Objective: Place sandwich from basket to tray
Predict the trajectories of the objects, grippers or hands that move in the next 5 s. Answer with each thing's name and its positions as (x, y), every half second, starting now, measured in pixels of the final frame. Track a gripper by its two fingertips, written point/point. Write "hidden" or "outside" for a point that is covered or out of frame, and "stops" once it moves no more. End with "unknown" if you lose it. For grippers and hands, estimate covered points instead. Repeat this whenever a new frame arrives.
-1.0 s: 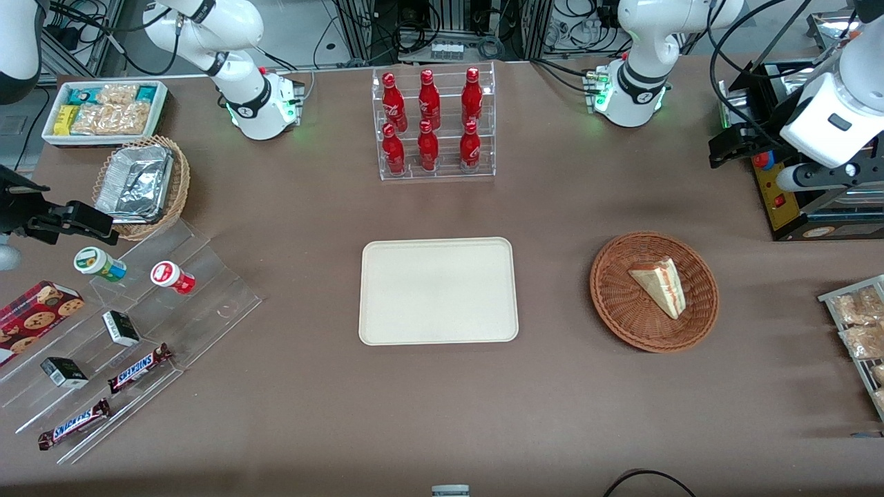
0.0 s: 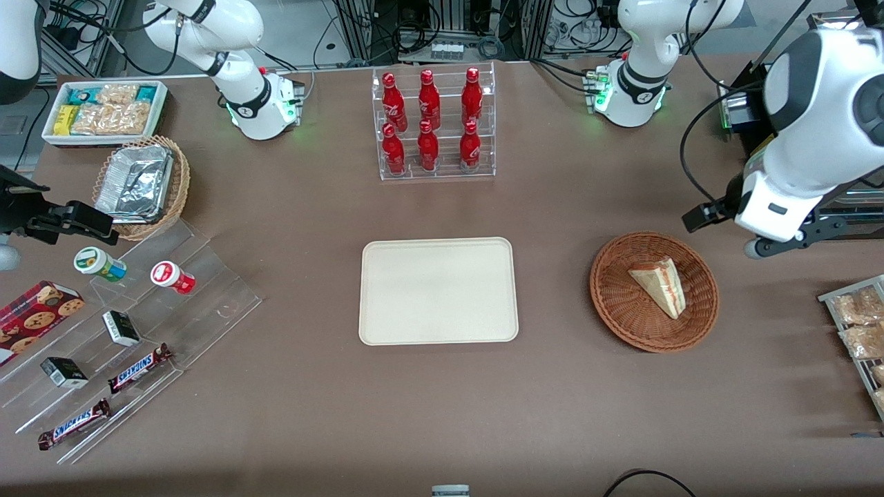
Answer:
wedge sandwich: (660, 286) (660, 286) (660, 286) (660, 286) (661, 285) (654, 281) (621, 279) (585, 278) (518, 285) (485, 295) (473, 290)
gripper: (695, 228)/(743, 212) (680, 257)/(719, 237) (665, 265)/(700, 245) (655, 279)/(687, 260) (666, 280)/(683, 269) (673, 268)/(679, 264) (649, 259)/(655, 257) (582, 250)/(589, 249) (511, 261)/(517, 261) (488, 273)/(494, 272) (480, 270)/(486, 270)

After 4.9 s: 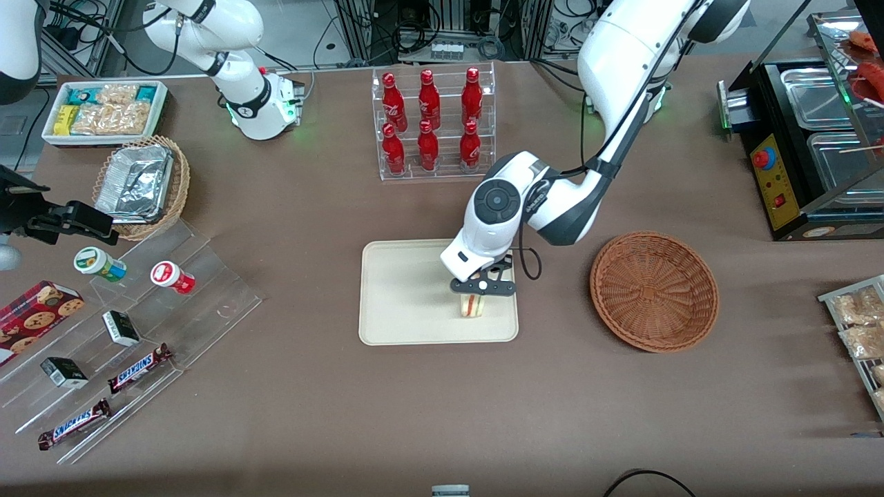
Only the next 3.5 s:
gripper: (479, 271)/(485, 271) (482, 267)/(488, 268) (483, 272)/(488, 272) (474, 273)/(497, 274) (465, 280)/(503, 279) (485, 290)/(529, 286) (567, 296)/(615, 284) (665, 251)/(721, 244)

